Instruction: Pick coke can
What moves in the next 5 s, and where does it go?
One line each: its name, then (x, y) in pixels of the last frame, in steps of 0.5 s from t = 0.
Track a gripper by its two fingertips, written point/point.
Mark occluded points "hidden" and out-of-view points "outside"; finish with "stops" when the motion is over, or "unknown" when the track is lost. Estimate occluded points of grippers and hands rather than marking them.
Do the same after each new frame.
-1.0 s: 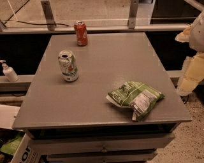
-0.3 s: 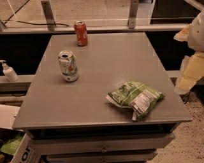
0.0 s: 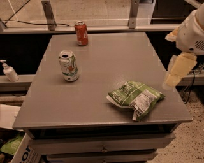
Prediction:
robot gripper: (167, 87)/(166, 38) (149, 79)/(154, 37) (135, 72)/(145, 37) (123, 66)/(135, 35) (115, 62)/(128, 34) (106, 61)/(119, 35) (96, 60)/(110, 35) (87, 55)/(103, 32) (79, 48)/(94, 31) (77, 41)/(86, 30) (75, 34)/(78, 29)

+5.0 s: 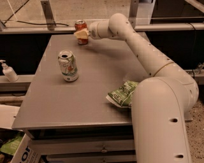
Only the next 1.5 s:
red coke can: (82, 32) (83, 31) (86, 31) (89, 30)
robot gripper: (75, 34)/(78, 29) (76, 33)/(80, 28) (80, 32)/(83, 27) (83, 32)/(86, 27)

